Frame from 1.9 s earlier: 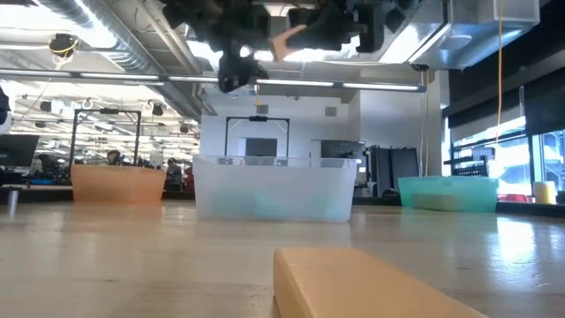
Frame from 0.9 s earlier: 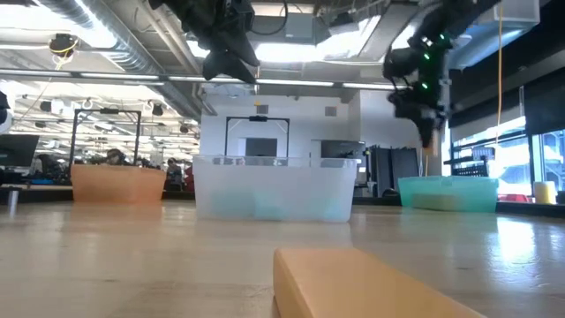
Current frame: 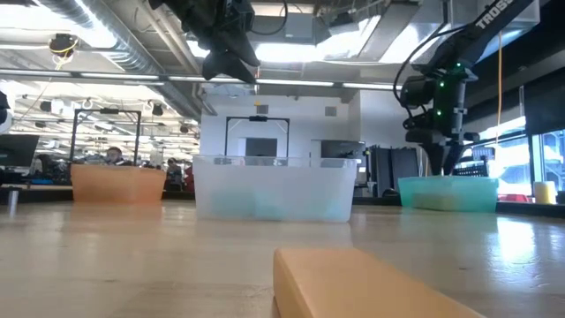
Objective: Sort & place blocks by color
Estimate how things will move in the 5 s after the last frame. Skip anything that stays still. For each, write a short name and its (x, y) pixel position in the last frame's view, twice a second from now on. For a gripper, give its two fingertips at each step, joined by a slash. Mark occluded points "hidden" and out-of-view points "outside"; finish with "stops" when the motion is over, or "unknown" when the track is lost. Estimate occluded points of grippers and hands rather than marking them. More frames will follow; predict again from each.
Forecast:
robot's left gripper: (253, 80)/(257, 66) (231, 85)/(233, 69) (220, 87)/(221, 72) (213, 90)/(213, 76) (213, 90)/(212, 76) (214, 89)/(211, 75) (214, 89)/(211, 75) (214, 89)/(211, 75) (214, 89)/(211, 75) (214, 89)/(211, 75) (220, 86)/(215, 74)
robot's right gripper: (435, 176)/(445, 175) (399, 123)/(407, 131) (472, 66)/(486, 79) outside outside outside outside outside outside outside outside

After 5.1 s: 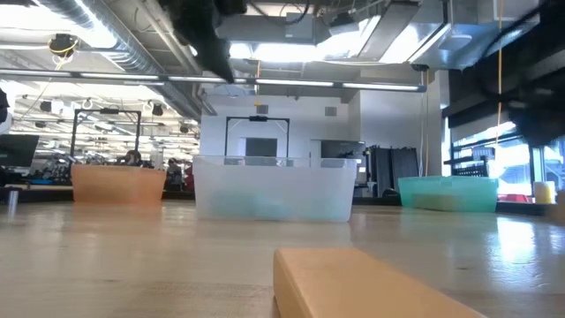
brown block: (560, 208) (448, 163) (346, 84) (342, 79) (340, 77) (339, 77) (340, 78) (286, 95) (179, 116) (141, 141) (124, 167)
robot's left gripper: (231, 81)/(225, 69) (279, 46)/(273, 40) (298, 52)/(293, 43) (309, 43)/(310, 35) (316, 48)/(318, 40) (327, 61)/(328, 53) (329, 55)/(329, 53) (290, 77)/(292, 76) (180, 97)/(182, 98) (147, 128)/(150, 129) (142, 144)/(149, 148)
robot's right gripper: outside (445, 176)/(444, 177) (343, 97)/(343, 98) (337, 89)/(337, 90) (336, 89)/(336, 90) (336, 89)/(335, 89) (336, 89)/(336, 90) (339, 91)/(338, 92) (345, 80)/(346, 82) stops

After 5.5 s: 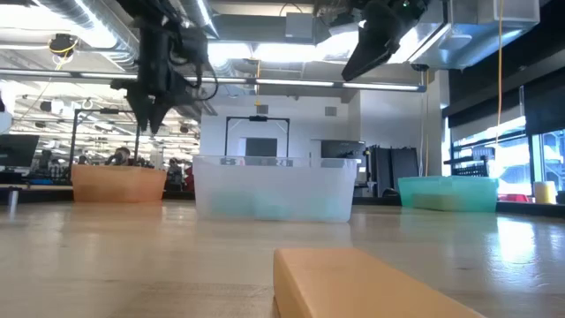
orange block: (353, 288) (353, 288) (353, 288) (353, 288) (353, 288) (353, 288) (353, 288) (353, 288) (353, 288) (347, 288) (323, 289)
robot's left gripper: (146, 130)/(154, 133) (172, 83)/(172, 77) (194, 21)/(185, 8) outside outside outside stops
robot's right gripper: (343, 78)/(345, 82) (355, 43)/(343, 56) (369, 30)/(350, 42) (380, 14)/(350, 16) (349, 43)/(304, 39) (388, 109)/(313, 92) (357, 188)/(249, 147) (368, 194)/(258, 164) (391, 209)/(291, 175) (387, 262)/(284, 229) (367, 295)/(259, 259)

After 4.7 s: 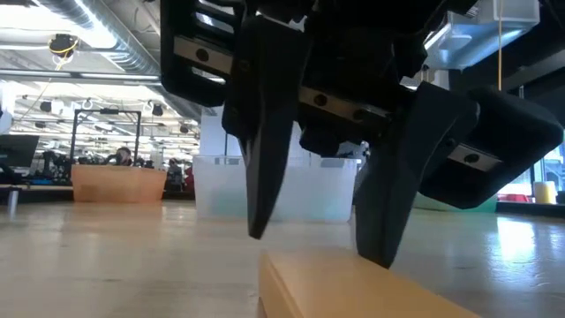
orange block: (343, 289) (310, 289) (279, 273) (249, 244) (261, 184) (257, 118) (273, 99) (306, 111) (352, 124) (398, 137) (437, 155)
robot's left gripper: outside outside outside outside outside outside (138, 16)/(132, 2) (161, 26)/(160, 22) (176, 37)/(181, 38) (184, 47)/(190, 48) (201, 57)/(206, 56)
robot's right gripper: (371, 256)/(266, 220) outside/(246, 284) (331, 313)/(237, 289) (254, 265)/(214, 258) (294, 173)/(266, 179) (285, 106)/(264, 113) (297, 102)/(286, 106) (320, 106)/(316, 108) (335, 100)/(338, 102) (394, 106)/(398, 107) (438, 150)/(444, 148)

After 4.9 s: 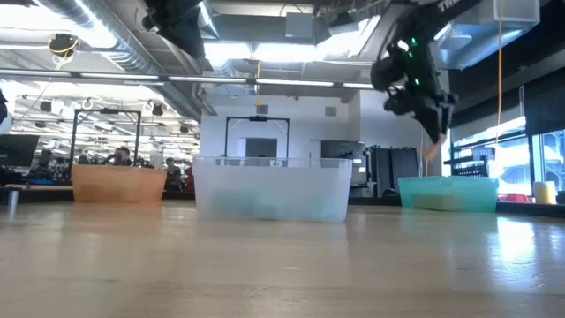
orange block: (434, 148) (443, 178) (441, 195) stops
robot's left gripper: (201, 56)/(205, 55) (204, 55)/(209, 54) (204, 56)/(209, 55) (192, 56)/(193, 56) (163, 46)/(163, 46) outside outside outside outside outside (143, 28)/(143, 28)
robot's right gripper: (435, 140)/(441, 139) (449, 174)/(455, 171) (445, 177)/(458, 171) (429, 154)/(431, 154) (397, 126)/(397, 126) (395, 7)/(394, 8) outside outside outside (456, 29)/(456, 29) (433, 71)/(433, 71)

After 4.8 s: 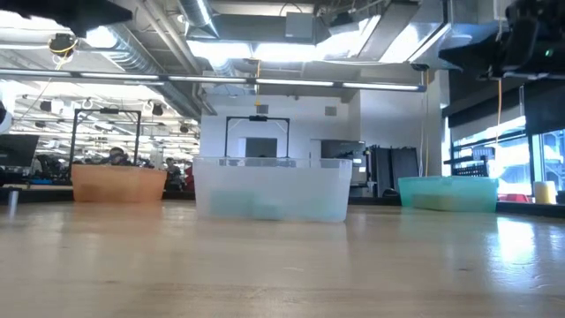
robot's left gripper: (133, 15)/(133, 15) (150, 42)/(150, 42) (158, 83)/(158, 83) (154, 94)/(154, 94) stops
robot's right gripper: (438, 55)/(438, 55) (432, 77)/(432, 77) (431, 84)/(431, 84) (433, 90)/(433, 90) stops

